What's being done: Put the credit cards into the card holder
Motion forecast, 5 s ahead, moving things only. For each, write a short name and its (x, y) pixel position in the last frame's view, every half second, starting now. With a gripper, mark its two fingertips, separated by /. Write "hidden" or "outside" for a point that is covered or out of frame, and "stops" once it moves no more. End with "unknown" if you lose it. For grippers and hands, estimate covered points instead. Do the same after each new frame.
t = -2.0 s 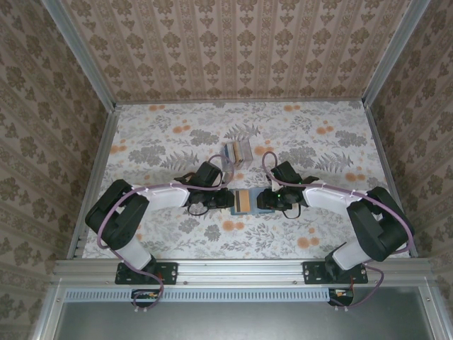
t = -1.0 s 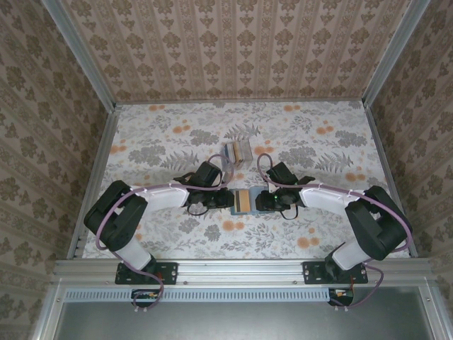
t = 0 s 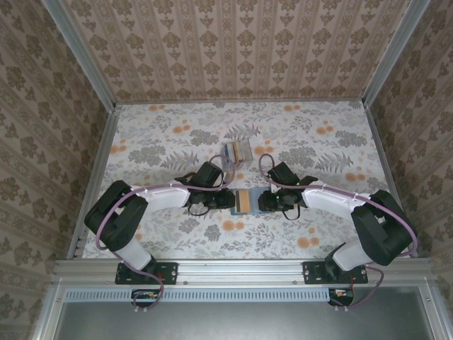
robot's right gripper: (261, 206)/(270, 206) (260, 206)/(267, 206) (260, 206)/(266, 206) (262, 206)/(269, 205) (261, 206)/(268, 206) (261, 206)/(268, 206) (262, 206)/(268, 206) (257, 205)/(263, 205) (251, 204)/(258, 204) (245, 200)/(252, 201) (242, 198)/(250, 200)

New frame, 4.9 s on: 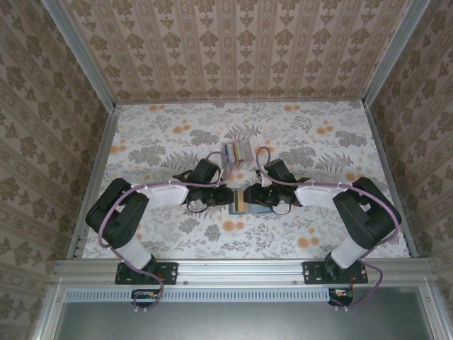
robot's left gripper: (228, 200)/(233, 200) (228, 182)/(236, 180) (220, 179)/(227, 176) (208, 180)/(215, 177) (210, 184)/(217, 181) (210, 185)/(218, 183) (207, 188)/(215, 186) (186, 184)/(196, 181) (197, 196)/(208, 195) (220, 191)/(234, 191) (187, 184)/(202, 181)
robot's right gripper: (243, 199)/(251, 201) (240, 197)/(247, 199) (229, 197)/(235, 199) (214, 188)/(220, 189) (253, 195)/(263, 197) (250, 202)/(259, 205) (241, 200)/(250, 202) (219, 194)/(228, 195) (251, 172)/(262, 172) (244, 157)/(255, 157) (258, 169)/(269, 169)

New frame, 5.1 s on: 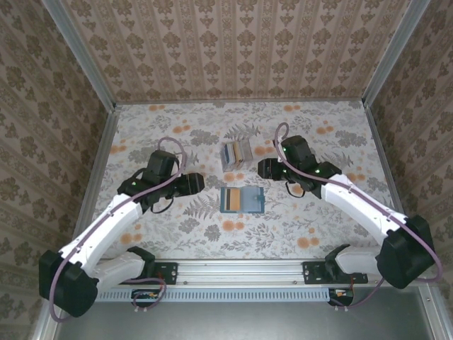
robot's left gripper: (187, 185)/(202, 183) (182, 180)/(197, 177) (205, 185)/(219, 184) (218, 180)/(231, 179) (211, 182)/(224, 180) (208, 189)/(221, 187) stops
robot's right gripper: (260, 167)/(272, 167) (267, 168)/(280, 168) (264, 165)/(276, 167) (255, 195)/(265, 198) (246, 200)/(255, 204) (247, 196)/(257, 199) (246, 203)/(255, 206) (247, 203)/(258, 205) (250, 199)/(260, 201) (244, 200)/(254, 202) (245, 197)/(256, 198)

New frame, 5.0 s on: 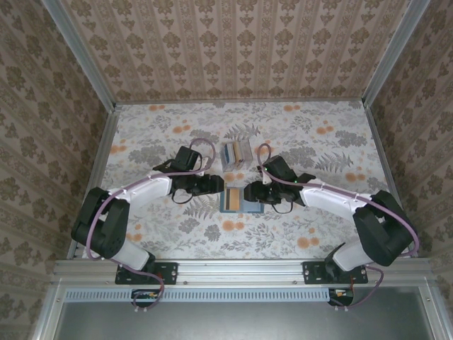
clear box of cards: (236, 154) (236, 154) (236, 154) (236, 154) (236, 154) (236, 154) (236, 154) (235, 155) (231, 157) (229, 157) (225, 157)
robot's left gripper: (210, 190)/(223, 188) (210, 190)/(223, 188) (210, 191)/(222, 189) (208, 192)/(219, 188) (208, 196)/(219, 192) (204, 192)/(215, 188) (189, 181)/(202, 176) (188, 187)/(200, 183) (187, 190)/(199, 185) (189, 192)/(201, 186) (197, 192)/(209, 188)
robot's right gripper: (245, 196)/(256, 198) (248, 204)/(258, 206) (242, 203)/(252, 204) (225, 200)/(233, 201) (222, 200)/(230, 201) (231, 164)/(242, 164) (234, 152)/(247, 151) (228, 155)/(240, 154) (229, 154)/(235, 154) (231, 154)/(233, 154) (238, 153)/(238, 153)

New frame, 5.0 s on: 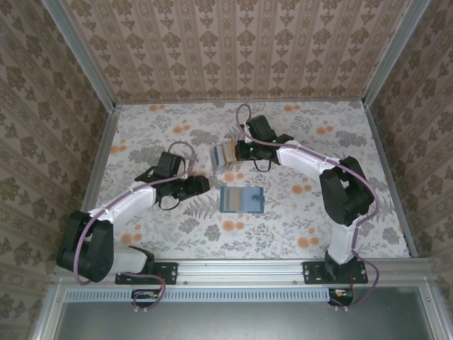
orange credit card: (236, 152) (247, 175) (246, 196) (247, 200) (247, 200) (245, 200) (244, 200) (242, 199) (238, 198) (231, 199) (227, 199)
robot's left gripper: (196, 192)/(208, 188) (210, 200)/(222, 198) (215, 203)/(225, 203) (217, 205)/(224, 204) (217, 205)/(224, 204) (218, 204)/(224, 204) (218, 204)/(224, 204) (218, 204)/(223, 204) (218, 204)/(223, 204) (219, 204)/(223, 204) (207, 198)/(214, 197)
robot's right gripper: (236, 153)/(237, 153) (254, 178)/(254, 178) (252, 196)/(252, 196) (255, 204)/(256, 204) (255, 202)/(255, 203) (251, 203)/(252, 203) (253, 201)/(253, 201) (248, 203)/(248, 203) (245, 202)/(246, 202) (237, 204)/(238, 204) (234, 203)/(236, 204)

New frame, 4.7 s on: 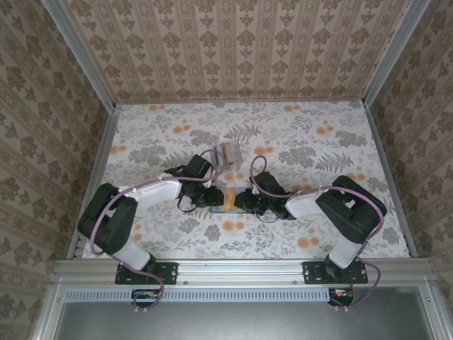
robot's left gripper: (215, 204)/(221, 203) (212, 204)/(217, 204) (214, 204)/(217, 203) (213, 201)/(217, 199) (212, 201)/(216, 199) (211, 203)/(216, 202) (211, 202)/(216, 201) (207, 200)/(211, 198) stops
robot's right gripper: (234, 203)/(236, 204) (233, 204)/(234, 205) (228, 203)/(229, 204) (234, 204)/(242, 206) (246, 205)/(256, 206) (244, 206)/(252, 207) (244, 205)/(251, 205) (236, 202)/(239, 202) (220, 206)/(226, 206) (222, 184)/(229, 185) (221, 197)/(229, 197)

